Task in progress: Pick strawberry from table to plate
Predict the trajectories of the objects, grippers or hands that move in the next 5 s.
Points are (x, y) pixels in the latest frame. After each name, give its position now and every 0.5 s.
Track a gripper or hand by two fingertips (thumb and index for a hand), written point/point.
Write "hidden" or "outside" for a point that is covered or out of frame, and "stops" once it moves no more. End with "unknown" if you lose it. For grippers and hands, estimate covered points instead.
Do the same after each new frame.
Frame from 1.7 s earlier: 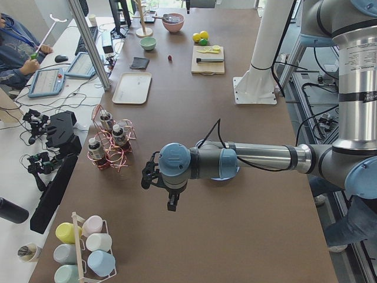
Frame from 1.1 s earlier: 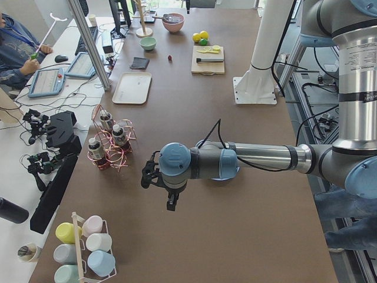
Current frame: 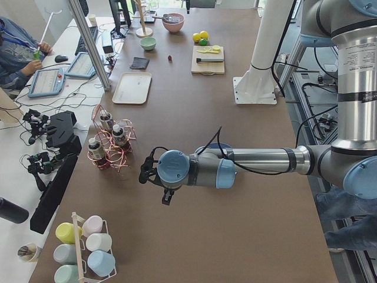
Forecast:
blue plate: (219, 162) (219, 162) (219, 162) (219, 162) (219, 162) (219, 162) (219, 161) (219, 161) (219, 160) (210, 144) (197, 121)
robot's left gripper: (168, 197)/(175, 175) (161, 180)/(168, 158) (158, 156)/(164, 136) (160, 172)/(167, 153) (179, 183)/(187, 166) (190, 184)/(198, 169) (195, 182)/(203, 169) (200, 178)/(206, 169) (201, 173)/(204, 169) (198, 159)/(198, 159) (182, 131)/(182, 131)

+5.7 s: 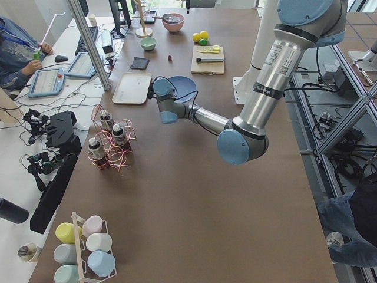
robot's left gripper: (171, 104)/(171, 104) (169, 98)/(169, 97) (168, 98)/(169, 98) (170, 98)/(171, 97) (170, 99)/(171, 94) (158, 108)/(163, 96) (139, 125)/(146, 112) (121, 151)/(133, 137) (126, 176)/(140, 159) (130, 178)/(143, 161) (136, 187)/(148, 168)
robot's right gripper: (186, 15)/(186, 11) (186, 15)/(186, 11) (186, 16)/(186, 11) (186, 16)/(186, 11) (186, 15)/(186, 11) (184, 15)/(183, 10) (181, 15)/(180, 10) (181, 15)/(179, 10) (175, 18)/(175, 13) (170, 35)/(171, 30) (168, 51)/(170, 45)

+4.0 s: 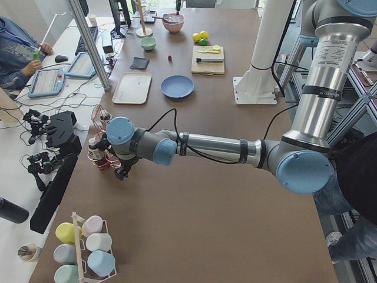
red strawberry: (170, 58) (170, 58) (170, 58) (170, 58) (170, 58) (170, 58) (170, 58) (169, 61) (168, 65) (173, 77) (176, 83)
hand on the left: (38, 60)/(42, 63) (38, 60)/(42, 63) (38, 60)/(42, 63) (38, 60)/(42, 63) (38, 60)/(42, 63) (38, 60)/(42, 63) (38, 60)/(42, 63) (38, 60)/(42, 63) (38, 60)/(42, 63) (38, 60)/(42, 63) (29, 51)/(33, 52)
robot's left gripper: (126, 176)/(139, 159) (130, 178)/(143, 161) (136, 187)/(147, 168) (137, 188)/(149, 169) (138, 188)/(149, 169) (139, 189)/(150, 170) stops
robot's right gripper: (175, 17)/(175, 12) (170, 34)/(171, 29) (168, 50)/(170, 45) (169, 58)/(171, 52) (169, 60)/(170, 55) (167, 62)/(169, 57) (167, 61)/(168, 58) (165, 60)/(166, 58) (166, 68)/(167, 67) (173, 80)/(175, 78) (175, 87)/(177, 85)

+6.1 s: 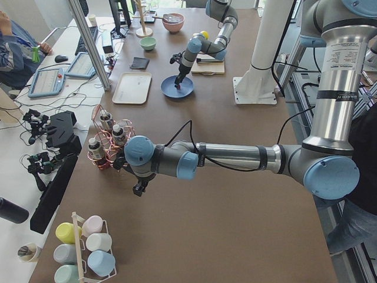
white reacher tool with green handle: (45, 41) (45, 40) (45, 39) (45, 37) (45, 38) (45, 38) (45, 38) (45, 37) (45, 37) (44, 36) (41, 34)
hand on the left: (1, 17)/(2, 13) (1, 18)/(4, 13) (18, 35)/(22, 35) (34, 52)/(39, 56) (33, 53)/(38, 57) (33, 54)/(38, 57) stops
robot's left gripper: (143, 190)/(154, 171) (143, 193)/(154, 173) (146, 206)/(155, 186) (159, 213)/(166, 191) (162, 213)/(169, 192) (163, 214)/(169, 192) (164, 214)/(171, 193) (165, 215)/(171, 193) (166, 215)/(172, 193) (169, 213)/(175, 191) (170, 213)/(176, 191)
robot's right gripper: (175, 88)/(178, 84) (165, 77)/(171, 71) (159, 55)/(163, 50) (166, 32)/(167, 26) (175, 14)/(174, 8) (185, 8)/(184, 2) stops

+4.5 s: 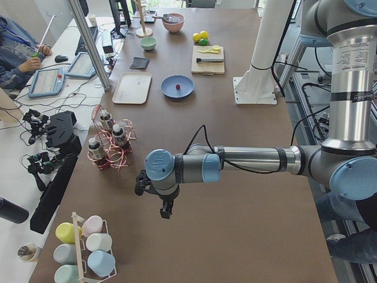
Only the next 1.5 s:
white reacher tool with green handle: (44, 36) (41, 33) (38, 31) (35, 29)
hand on the right: (38, 45)/(39, 50) (35, 44)/(35, 49) (32, 42)/(30, 48) (30, 41)/(27, 47)

